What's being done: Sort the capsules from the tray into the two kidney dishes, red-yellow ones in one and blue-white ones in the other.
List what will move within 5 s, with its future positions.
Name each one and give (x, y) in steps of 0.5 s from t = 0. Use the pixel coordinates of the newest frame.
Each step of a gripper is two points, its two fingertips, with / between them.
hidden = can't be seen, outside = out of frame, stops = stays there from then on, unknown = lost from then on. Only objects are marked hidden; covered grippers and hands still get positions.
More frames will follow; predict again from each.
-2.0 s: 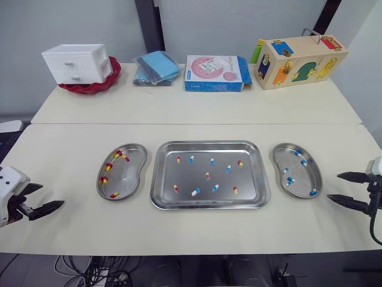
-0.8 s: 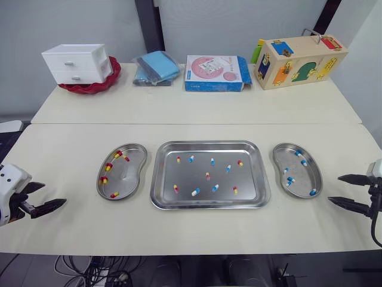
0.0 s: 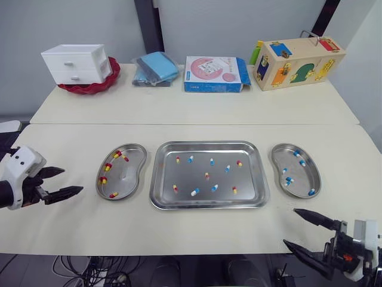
left gripper: (65, 170)/(84, 188) (58, 177)/(77, 194) (60, 172)/(79, 190) (99, 148)/(114, 170) (167, 140)/(172, 164) (176, 147)/(177, 166) (182, 157)/(181, 174) (181, 178)/(177, 197) (184, 180)/(180, 198) (182, 183)/(180, 195) (179, 184)/(178, 189)
right gripper: (293, 209)/(283, 240) (287, 212)/(276, 243) (289, 204)/(278, 237) (286, 204)/(276, 236) (281, 203)/(270, 234) (280, 203)/(267, 233) stops

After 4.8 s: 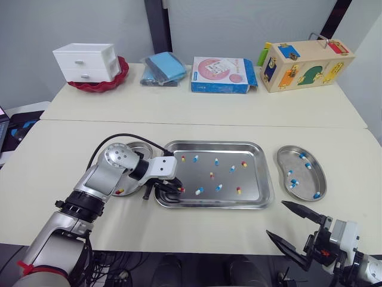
red-yellow capsule: (181, 190) (174, 183) (160, 177) (128, 173) (130, 177) (132, 180) stops
left gripper: (182, 187)/(181, 192) (175, 181)/(174, 185) (162, 175)/(160, 179) (125, 169)/(126, 174) (106, 160)/(115, 170) (87, 150)/(104, 166) (62, 148)/(84, 162) (36, 148)/(61, 158) (104, 140)/(119, 158) (160, 146)/(165, 163) (182, 150)/(183, 166)
right gripper: (281, 202)/(266, 230) (279, 205)/(266, 237) (276, 208)/(265, 243) (270, 207)/(264, 243) (274, 206)/(266, 241) (277, 205)/(269, 238) (279, 208)/(271, 240) (280, 212)/(272, 244) (280, 208)/(271, 240) (277, 204)/(267, 235) (275, 203)/(263, 233)

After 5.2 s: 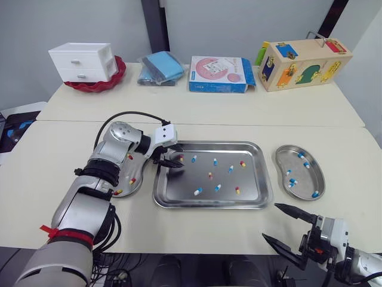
red-yellow capsule: (181, 159) (182, 158) (182, 158) (182, 158) (181, 158) (164, 157) (127, 165) (124, 167) (116, 169) stops
left gripper: (183, 151)/(184, 166) (186, 154)/(187, 165) (185, 154)/(186, 164) (185, 155)/(185, 162) (184, 156)/(184, 161) (167, 154)/(167, 160) (129, 162)/(131, 169) (127, 157)/(134, 173) (119, 155)/(129, 176) (86, 160)/(101, 179) (54, 165)/(72, 182)
right gripper: (274, 204)/(261, 233) (275, 204)/(261, 233) (274, 204)/(260, 232) (273, 204)/(260, 232) (273, 204)/(259, 232) (270, 207)/(258, 239) (264, 209)/(257, 246) (265, 207)/(258, 242) (273, 204)/(265, 238) (309, 198)/(298, 226) (345, 192)/(332, 214)

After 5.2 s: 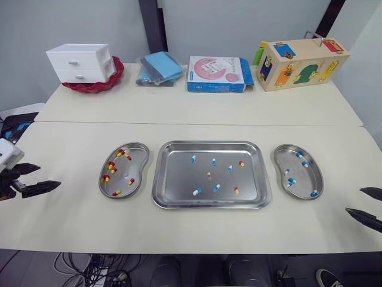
blue-white capsule: (197, 191) (195, 192) (194, 192) (196, 191) (195, 192) (195, 192) (196, 191) (196, 192) (194, 191) (219, 185) (279, 177)
left gripper: (41, 167)/(61, 183) (69, 179)/(86, 199) (97, 190)/(112, 216) (138, 202)/(154, 232) (140, 202)/(156, 232) (141, 202)/(157, 232) (140, 203)/(156, 233) (139, 205)/(155, 236) (139, 205)/(154, 236) (145, 205)/(159, 239) (156, 207)/(165, 245)
right gripper: (359, 190)/(345, 209) (360, 180)/(346, 199) (360, 170)/(348, 190) (293, 139)/(288, 168) (213, 154)/(214, 185) (196, 169)/(199, 190) (193, 179)/(196, 191) (192, 185)/(195, 195) (191, 188)/(194, 195) (217, 183)/(218, 188) (278, 175)/(276, 179)

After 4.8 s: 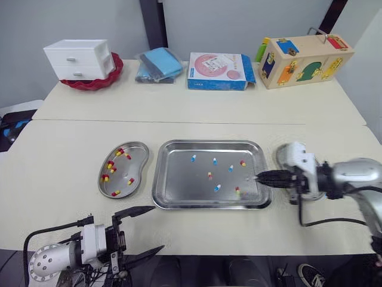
red-yellow capsule: (113, 170) (112, 170) (113, 170) (114, 170) (115, 171) (113, 172) (112, 173) (110, 172) (109, 172) (107, 173) (106, 174)
blue-white capsule: (257, 178) (311, 176) (300, 187) (301, 188) (300, 190) (298, 188) (297, 188) hidden hidden (294, 186) (293, 186)
left gripper: (156, 207)/(165, 245) (157, 207)/(164, 245) (156, 207)/(163, 245) (143, 199)/(155, 231) (128, 202)/(146, 232) (128, 200)/(146, 230) (133, 200)/(151, 229) (128, 204)/(148, 231) stops
right gripper: (256, 175)/(255, 180) (310, 174)/(307, 177) (315, 173)/(305, 182) (311, 162)/(302, 186) (381, 170)/(369, 192) (381, 171)/(368, 191) (266, 146)/(266, 175) (204, 146)/(195, 167) (192, 148)/(184, 166) (189, 151)/(181, 166) (188, 155)/(182, 165)

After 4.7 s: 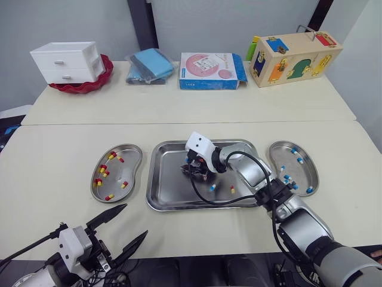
red-yellow capsule: (125, 185) (124, 185) (125, 184) (127, 184) (128, 183) (129, 183) (129, 183) (130, 183) (130, 183) (131, 183) (133, 181)
red-yellow capsule: (106, 174) (106, 174) (107, 174) (109, 173) (110, 172) (111, 172) (112, 173) (112, 173) (112, 173) (114, 172) (116, 170)
blue-white capsule: (188, 160) (188, 160) (213, 162) (255, 164) (297, 166) (302, 172) (298, 179) (295, 183) (295, 182) (297, 183) (299, 185)
left gripper: (127, 204)/(148, 230) (128, 203)/(148, 229) (133, 204)/(151, 233) (141, 207)/(155, 240) (150, 210)/(159, 247) (146, 208)/(157, 242) (140, 204)/(154, 235) (135, 203)/(151, 231) (133, 205)/(150, 232) (132, 203)/(149, 231) (141, 182)/(153, 212)
right gripper: (188, 152)/(180, 167) (188, 156)/(183, 163) (213, 158)/(209, 163) (256, 160)/(251, 165) (298, 162)/(292, 168) (324, 162)/(315, 173) (345, 163)/(333, 179) (363, 165)/(350, 185) (371, 169)/(358, 189) (358, 177)/(348, 200) (318, 199)/(311, 228)

